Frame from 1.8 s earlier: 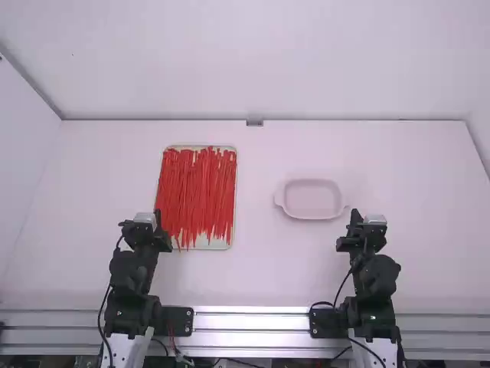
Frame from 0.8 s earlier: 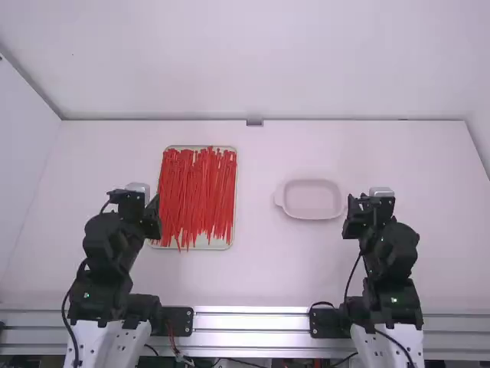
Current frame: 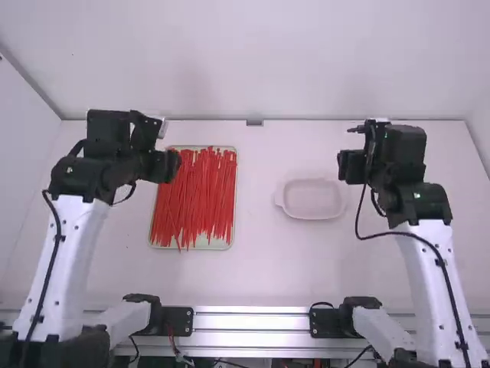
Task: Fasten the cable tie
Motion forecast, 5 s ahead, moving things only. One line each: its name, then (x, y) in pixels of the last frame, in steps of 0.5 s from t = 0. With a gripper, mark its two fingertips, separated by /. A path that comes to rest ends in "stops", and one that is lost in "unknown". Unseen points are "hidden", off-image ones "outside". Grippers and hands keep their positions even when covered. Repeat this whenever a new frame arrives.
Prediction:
robot's left gripper: (155, 155)/(182, 161) (165, 132)/(196, 138) (153, 131)/(188, 137) (152, 126)/(187, 133) (152, 126)/(187, 133) (157, 127)/(190, 134) (153, 137)/(186, 140) (155, 145)/(185, 145) (162, 150)/(190, 149) (166, 155)/(193, 154) (175, 160)/(188, 159)
robot's right gripper: (339, 154)/(369, 153) (326, 145)/(361, 142) (313, 145)/(350, 140) (317, 145)/(354, 141) (317, 145)/(354, 141) (317, 145)/(354, 141) (317, 144)/(354, 141) (317, 144)/(354, 141) (313, 145)/(349, 141) (308, 146)/(345, 141) (309, 146)/(345, 141)

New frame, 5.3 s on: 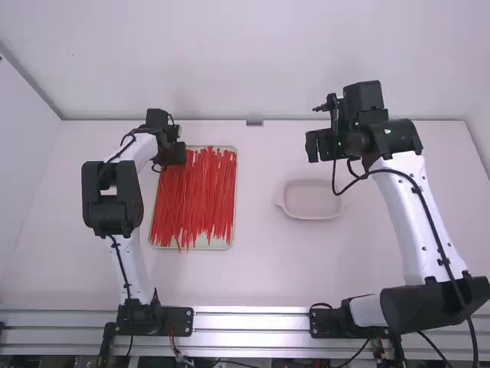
red cable tie: (178, 196) (178, 196) (178, 196) (178, 196) (178, 196) (178, 196) (178, 196) (178, 196) (178, 194) (178, 182) (181, 159)
robot's left gripper: (176, 159)/(186, 158) (177, 160)/(186, 160) (175, 162)/(184, 162) (176, 162)/(184, 162) (178, 166)/(184, 166) (178, 164)/(184, 164) (178, 163)/(184, 164) (179, 164)/(186, 165) (181, 165)/(183, 165) (180, 147)/(181, 147) (178, 105)/(179, 105)

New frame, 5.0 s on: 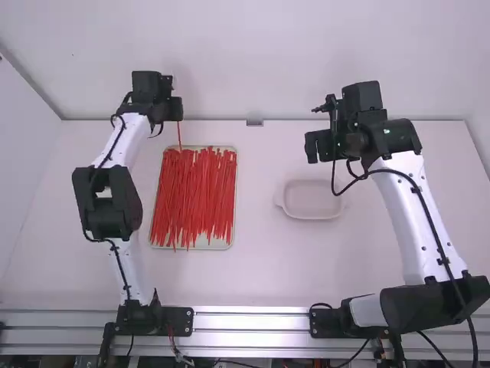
red cable tie: (181, 159) (173, 142) (175, 146) (185, 158) (201, 163) (219, 163) (225, 159) (239, 147) (260, 127) (262, 122) (250, 118)
robot's left gripper: (178, 105)/(179, 105) (167, 64)/(168, 64) (144, 78)/(145, 78) (157, 119)/(158, 119) (171, 116)/(172, 116) (190, 116)/(191, 116) (191, 114)/(192, 114) (184, 107)/(188, 108) (180, 94)/(201, 103) (215, 70)/(225, 97) (233, 71)/(235, 106)
robot's right gripper: (307, 147)/(343, 142) (301, 144)/(337, 137) (291, 143)/(325, 136) (254, 148)/(283, 130) (223, 155)/(245, 126) (207, 160)/(226, 130) (214, 149)/(214, 149) (222, 141)/(222, 141) (259, 107)/(259, 107) (250, 117)/(250, 117) (243, 113)/(243, 113)

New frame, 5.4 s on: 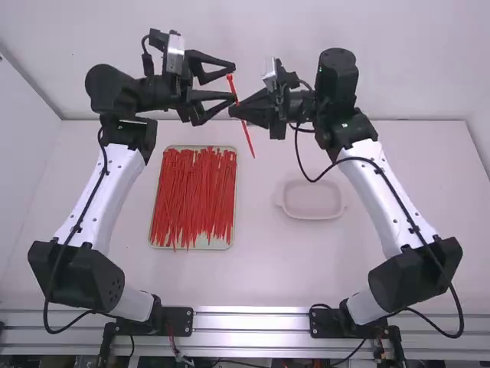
red cable tie: (241, 115) (242, 111) (242, 112) (241, 111) (242, 111) (241, 111) (237, 108) (235, 111) (232, 121) (229, 132) (229, 143)
robot's left gripper: (233, 66)/(234, 96) (234, 74)/(235, 79) (244, 79)/(244, 82) (235, 75)/(235, 75) (238, 76)/(238, 76) (239, 77)/(239, 77) (237, 74)/(237, 74) (231, 69)/(231, 69) (229, 78)/(229, 78) (231, 89)/(231, 89) (229, 102)/(229, 102)
robot's right gripper: (230, 109)/(230, 109) (230, 108)/(230, 108) (230, 106)/(230, 106) (231, 106)/(231, 106) (231, 105)/(231, 105) (231, 105)/(231, 105) (230, 112)/(232, 97) (243, 130)/(247, 97) (249, 159)/(249, 119) (257, 164)/(255, 124) (254, 176)/(242, 137)

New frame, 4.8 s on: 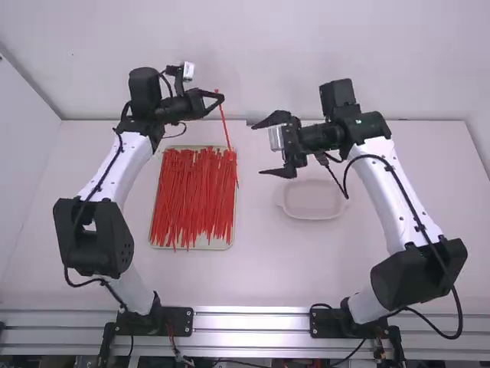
red cable tie: (227, 138) (231, 150) (233, 157) (235, 152) (234, 145) (231, 146) (230, 147) (231, 149) (231, 148) (235, 137) (231, 132)
robot's left gripper: (224, 97)/(224, 97) (231, 106)/(231, 106) (232, 109)/(232, 109) (232, 107)/(232, 107) (231, 102)/(231, 102) (232, 106)/(232, 106) (232, 106)/(232, 106) (233, 113)/(233, 113) stops
robot's right gripper: (260, 171)/(253, 130) (249, 173)/(234, 139) (251, 162)/(243, 126) (241, 169)/(232, 134) (239, 166)/(233, 132) (227, 170)/(222, 150) (225, 160)/(225, 160) (225, 159)/(225, 159) (225, 159)/(225, 159) (230, 151)/(230, 151) (224, 150)/(224, 150)

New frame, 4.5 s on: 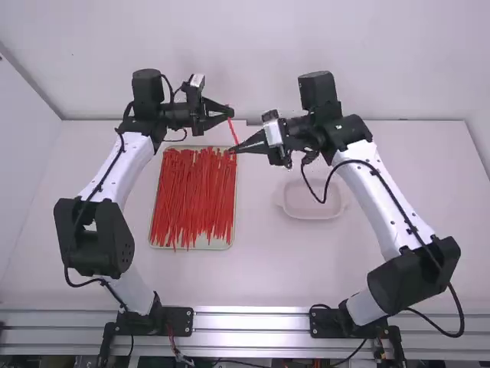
red cable tie: (235, 137) (231, 132) (229, 124) (232, 106) (228, 120) (229, 130) (230, 127) (234, 119) (238, 117) stops
robot's left gripper: (233, 112)/(233, 112) (233, 112)/(233, 112) (233, 106)/(233, 106) (232, 102)/(232, 102) (231, 101)/(231, 101) (228, 106)/(228, 106) (228, 101)/(228, 101) (231, 99)/(231, 99) (241, 96)/(241, 96) stops
robot's right gripper: (230, 151)/(230, 151) (224, 150)/(224, 150) (220, 128)/(220, 128) (230, 105)/(230, 105) (226, 130)/(226, 130) (227, 144)/(227, 144) (229, 138)/(229, 138) (233, 127)/(233, 127) stops

